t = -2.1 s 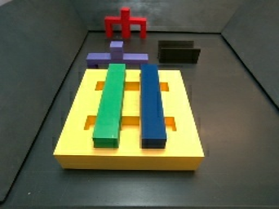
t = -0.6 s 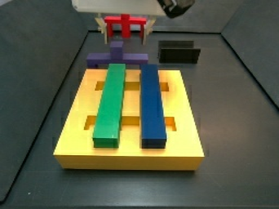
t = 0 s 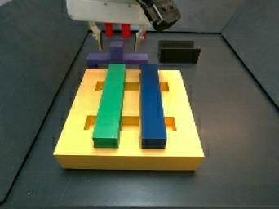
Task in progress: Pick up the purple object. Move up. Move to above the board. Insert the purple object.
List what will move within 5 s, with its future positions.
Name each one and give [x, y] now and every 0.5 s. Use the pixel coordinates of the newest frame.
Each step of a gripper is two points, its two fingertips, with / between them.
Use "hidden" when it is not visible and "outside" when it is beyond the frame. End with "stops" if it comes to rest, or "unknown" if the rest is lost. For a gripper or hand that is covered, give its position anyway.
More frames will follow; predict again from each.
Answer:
purple three-legged piece: [117, 59] [118, 60] [119, 60] [120, 60] [120, 60] [120, 55] [120, 30] [117, 0] [129, 0] [141, 0] [144, 35]
robot gripper: [101, 50]/[135, 51] [105, 51]/[133, 52] [109, 53]/[130, 53] [112, 54]/[128, 54] [112, 53]/[128, 54] [112, 48]/[128, 48] [111, 27]/[129, 28] outside outside outside outside

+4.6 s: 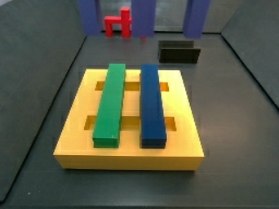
purple three-legged piece: [144, 0] [144, 44] [134, 74] [125, 84] [132, 92] [133, 94] [129, 90] [125, 80] [110, 74] [89, 78] [104, 79]
robot gripper: outside outside [119, 59]/[150, 60] [110, 72]/[140, 73] [117, 80]/[146, 81] [118, 82]/[147, 83] [114, 78]/[143, 79] [108, 66]/[139, 68] [92, 59]/[123, 61] [72, 64]/[100, 67] [87, 65]/[116, 67]

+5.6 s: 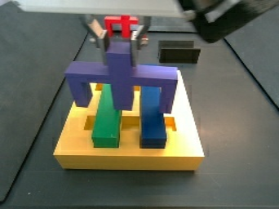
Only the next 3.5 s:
purple three-legged piece: [121, 79] [125, 83] [128, 90] [130, 97] [130, 102] [130, 103] [129, 104] [129, 108]
robot gripper: [105, 65]/[134, 67] [110, 70]/[139, 70] [114, 77]/[141, 78] [116, 85]/[143, 86] [117, 91]/[144, 92] [116, 93]/[143, 94] [115, 95]/[142, 96] [115, 100]/[142, 101]

